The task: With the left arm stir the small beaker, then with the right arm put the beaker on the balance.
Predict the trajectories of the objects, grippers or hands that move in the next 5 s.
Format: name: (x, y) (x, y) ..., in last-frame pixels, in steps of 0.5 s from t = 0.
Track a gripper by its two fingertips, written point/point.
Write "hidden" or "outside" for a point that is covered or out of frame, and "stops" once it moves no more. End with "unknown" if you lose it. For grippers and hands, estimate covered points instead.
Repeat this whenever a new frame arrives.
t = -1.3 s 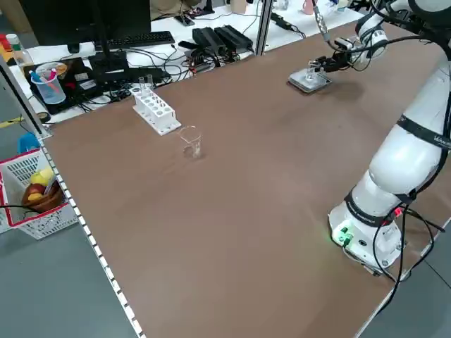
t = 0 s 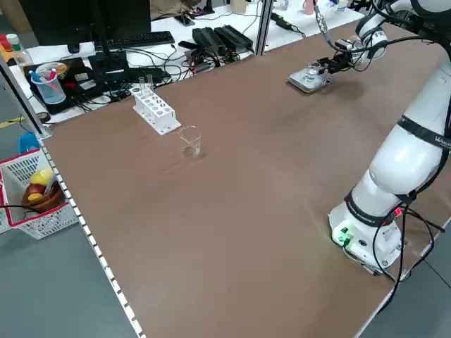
robot's right gripper: (312, 66)/(319, 72) (313, 53)/(321, 57) (317, 46)/(324, 51) (321, 41)/(328, 47) (325, 33)/(332, 38) (328, 29)/(333, 32) (333, 22)/(335, 22) (343, 19)/(341, 14) (354, 14)/(350, 7) (364, 13)/(359, 8) outside

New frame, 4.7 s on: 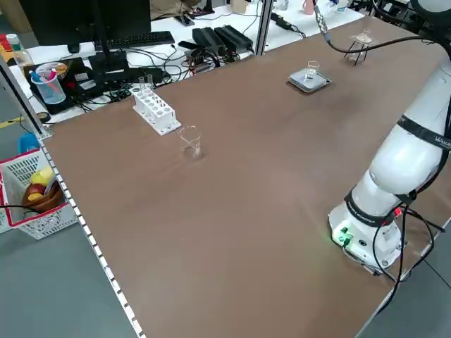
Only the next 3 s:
robot's right gripper: (369, 10)/(364, 7) outside outside outside outside outside outside

